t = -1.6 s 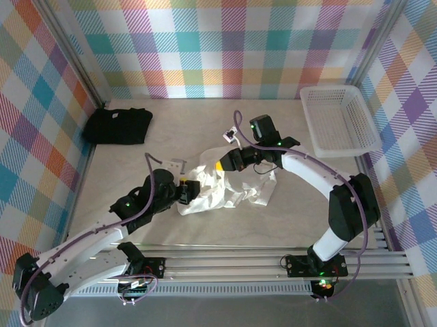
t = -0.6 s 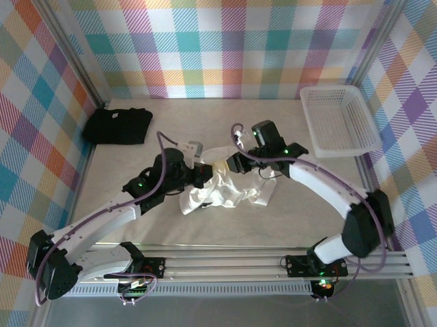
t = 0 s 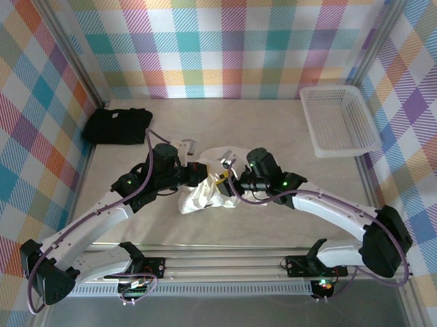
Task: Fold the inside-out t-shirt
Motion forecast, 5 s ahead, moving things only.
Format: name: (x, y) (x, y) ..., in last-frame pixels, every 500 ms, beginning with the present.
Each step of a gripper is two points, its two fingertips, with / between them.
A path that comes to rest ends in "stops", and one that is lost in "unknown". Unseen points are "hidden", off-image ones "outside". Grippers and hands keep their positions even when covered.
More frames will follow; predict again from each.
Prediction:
robot's left gripper: (207, 169)/(207, 169) (195, 161)/(195, 161) (194, 158)/(194, 158) (195, 158)/(195, 158) (191, 156)/(191, 156) (192, 157)/(192, 157) (186, 157)/(186, 157) (177, 160)/(185, 159) (195, 173)/(202, 172) (202, 170)/(202, 170) (196, 157)/(196, 157)
robot's right gripper: (216, 184)/(221, 177) (227, 180)/(227, 180) (225, 192)/(228, 185) (204, 187)/(210, 176) (217, 176)/(217, 176) (207, 180)/(214, 170) (208, 172)/(208, 172) (212, 168)/(212, 168) (212, 166)/(212, 166) (214, 168)/(214, 168) (224, 170)/(224, 170)

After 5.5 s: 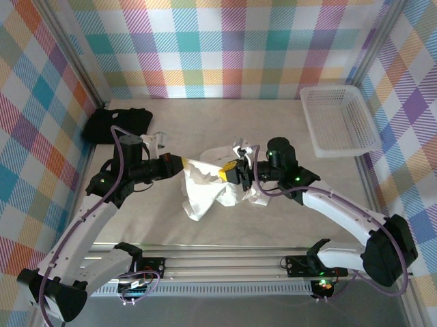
white t-shirt: (224, 180) (225, 181) (225, 181) (225, 181) (225, 181) (223, 179) (226, 183) (223, 191) (223, 193) (223, 193) (223, 188)
robot's left gripper: (184, 162)/(184, 162) (173, 180)/(180, 178) (183, 177)/(192, 175) (192, 170)/(195, 170) (186, 158)/(186, 158) (174, 162)/(174, 162) (182, 195)/(182, 195) (172, 219)/(181, 215) (177, 181)/(193, 177) (196, 159)/(210, 155) (205, 151)/(205, 151)
robot's right gripper: (220, 171)/(220, 171) (207, 171)/(207, 171) (206, 171)/(206, 171) (207, 172)/(207, 172) (218, 169)/(218, 169) (221, 173)/(221, 173) (223, 201)/(224, 200) (227, 228)/(231, 223) (226, 168)/(238, 162) (236, 155)/(251, 151) (238, 147)/(238, 147)

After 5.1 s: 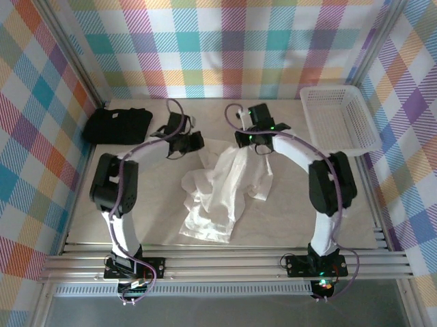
white t-shirt: (223, 187) (234, 133) (234, 153) (236, 164) (240, 170) (246, 185) (248, 188) (250, 186) (238, 186) (228, 188) (222, 186)
robot's left gripper: (201, 143)/(201, 143) (165, 98)/(165, 98) (203, 140)/(203, 140) (219, 123)/(219, 123) (232, 87)/(232, 87) (217, 148)/(233, 152) (242, 197)/(253, 209) (239, 182)/(239, 182) (206, 149)/(206, 149) (208, 154)/(208, 154) (205, 153)/(205, 153)
robot's right gripper: (238, 136)/(239, 136) (264, 100)/(266, 99) (250, 168)/(262, 161) (217, 157)/(229, 144) (248, 135)/(248, 135) (277, 149)/(278, 149) (277, 151)/(277, 151) (279, 149)/(280, 149) (270, 150)/(275, 150) (236, 175)/(247, 166) (222, 183)/(222, 183)

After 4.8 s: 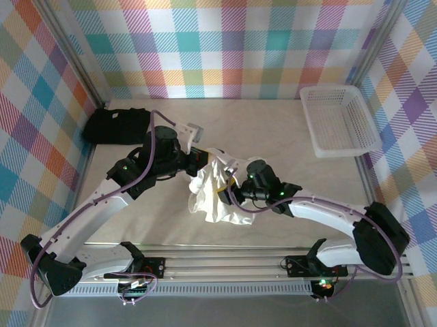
white t-shirt: (226, 188) (216, 184) (218, 185) (220, 186) (221, 187) (220, 188) (220, 189) (222, 187) (225, 186) stops
robot's left gripper: (208, 154)/(208, 154) (193, 150)/(193, 150) (186, 163)/(200, 166) (213, 171)/(220, 173) (217, 171)/(217, 171) (213, 156)/(213, 156) (215, 162)/(215, 162) (196, 160)/(207, 163) (208, 161)/(220, 167) (225, 164)/(225, 164) (219, 168)/(219, 168)
robot's right gripper: (218, 191)/(225, 182) (225, 178)/(225, 178) (227, 176)/(227, 176) (227, 176)/(227, 176) (231, 176)/(231, 176) (239, 171)/(249, 163) (215, 180)/(223, 171) (225, 171)/(225, 171) (232, 172)/(232, 172) (239, 172)/(239, 172) (245, 169)/(250, 164)

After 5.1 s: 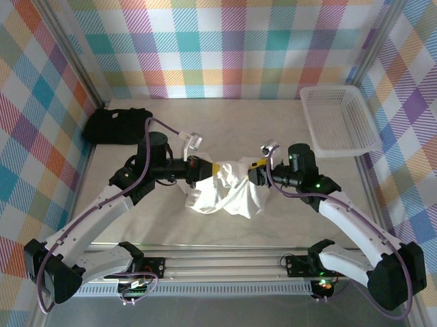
robot's left gripper: (218, 168)/(218, 168) (216, 164)/(216, 164) (216, 165)/(216, 165) (213, 163)/(213, 163) (210, 161)/(210, 161) (200, 160)/(200, 160) (192, 164)/(202, 166) (218, 175)/(225, 179) (216, 170)/(226, 174) (215, 176)/(225, 178) (219, 168)/(219, 168)
robot's right gripper: (246, 170)/(253, 165) (235, 201)/(240, 191) (220, 190)/(227, 180) (231, 171)/(231, 171) (229, 169)/(230, 168) (232, 161)/(232, 161) (231, 159)/(231, 159) (231, 158)/(231, 158) (231, 159)/(231, 159) (233, 158)/(233, 158) (248, 154)/(248, 154)

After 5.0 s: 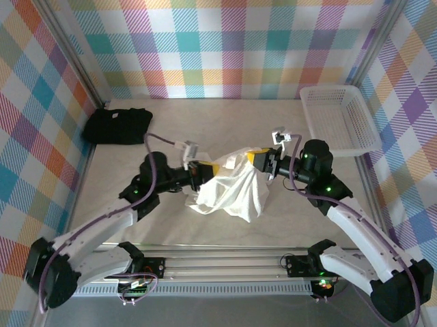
robot's left gripper: (219, 167)/(219, 167) (215, 168)/(215, 169) (213, 168)/(213, 168) (213, 168)/(213, 168) (213, 168)/(213, 168) (207, 166)/(210, 168) (197, 166)/(209, 173) (219, 170)/(227, 175) (220, 172)/(220, 172) (215, 165)/(215, 165) (215, 167)/(215, 167)
robot's right gripper: (249, 154)/(249, 154) (243, 166)/(248, 164) (234, 184)/(236, 177) (227, 172)/(229, 167) (224, 168)/(226, 165) (229, 161)/(229, 161) (226, 156)/(226, 156) (225, 155)/(225, 155) (229, 155)/(229, 155) (230, 169)/(233, 163) (227, 186)/(231, 177)

